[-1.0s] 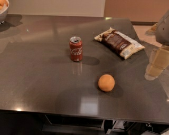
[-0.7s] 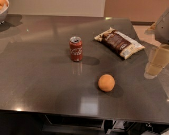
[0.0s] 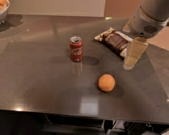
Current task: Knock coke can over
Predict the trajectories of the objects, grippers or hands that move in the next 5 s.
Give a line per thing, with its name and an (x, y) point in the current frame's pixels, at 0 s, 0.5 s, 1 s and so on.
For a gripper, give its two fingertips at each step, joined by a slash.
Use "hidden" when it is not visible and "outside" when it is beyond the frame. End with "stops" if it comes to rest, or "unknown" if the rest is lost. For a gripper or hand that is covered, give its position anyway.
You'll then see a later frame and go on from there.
red coke can: (76, 49) (76, 49) (76, 49) (76, 49) (76, 49) (76, 49) (76, 49) (77, 47) (79, 44) (84, 45) (89, 48)
robot gripper: (128, 67)/(124, 30) (110, 65)/(109, 32) (95, 63)/(96, 33) (84, 60)/(89, 34) (76, 57)/(82, 35) (73, 56)/(78, 36) (72, 53)/(77, 40) (74, 50)/(76, 42) (76, 47)/(78, 39) (82, 49)/(83, 40) (87, 52)/(88, 44)

